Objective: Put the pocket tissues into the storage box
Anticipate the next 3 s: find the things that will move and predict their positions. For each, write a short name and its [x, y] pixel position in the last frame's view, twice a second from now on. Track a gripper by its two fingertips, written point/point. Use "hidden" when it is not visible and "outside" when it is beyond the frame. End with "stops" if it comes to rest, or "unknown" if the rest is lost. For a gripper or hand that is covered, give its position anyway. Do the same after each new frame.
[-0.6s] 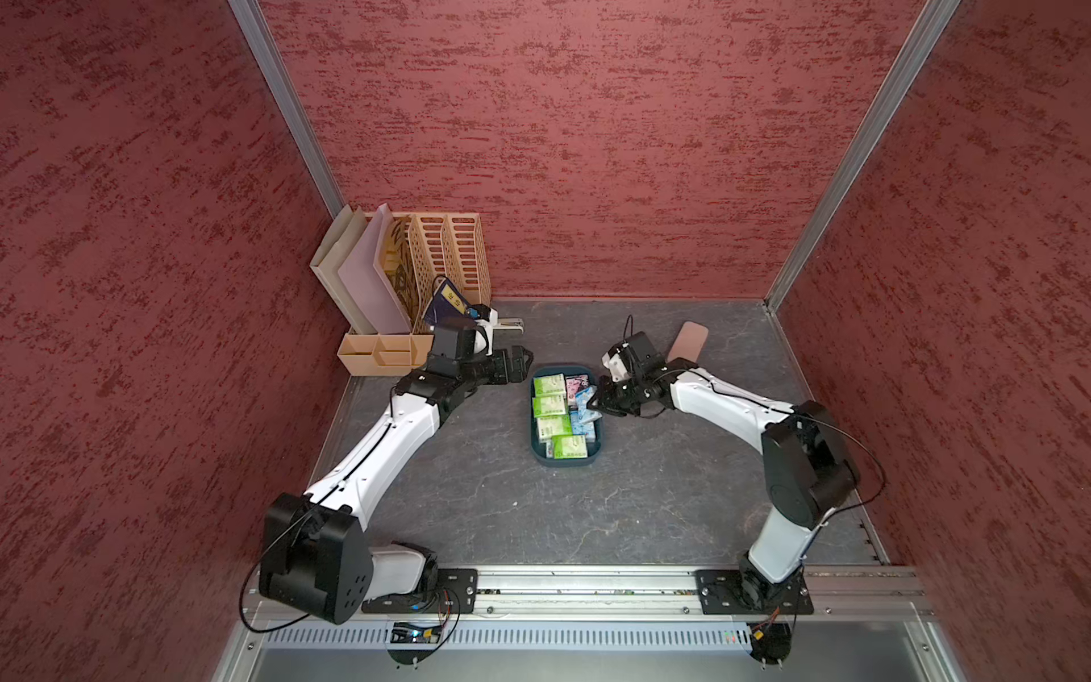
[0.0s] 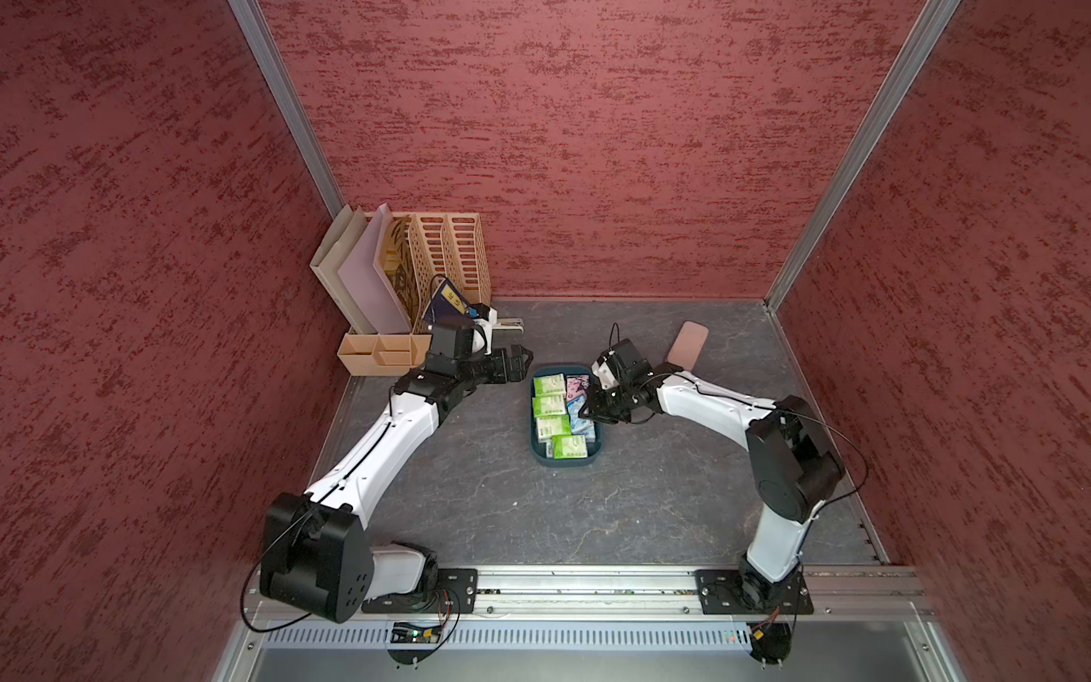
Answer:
robot's left gripper: [494, 357]/[531, 356] [494, 357]/[531, 356] [492, 358]/[529, 356] [420, 355]/[464, 348] [403, 388]/[445, 378] [416, 385]/[454, 379] [423, 384]/[461, 381]
robot's right gripper: [579, 416]/[585, 417] [584, 398]/[596, 400] [587, 402]/[592, 402] [585, 376]/[611, 374] [658, 331]/[699, 333] [693, 372]/[735, 374] [691, 388]/[731, 390]

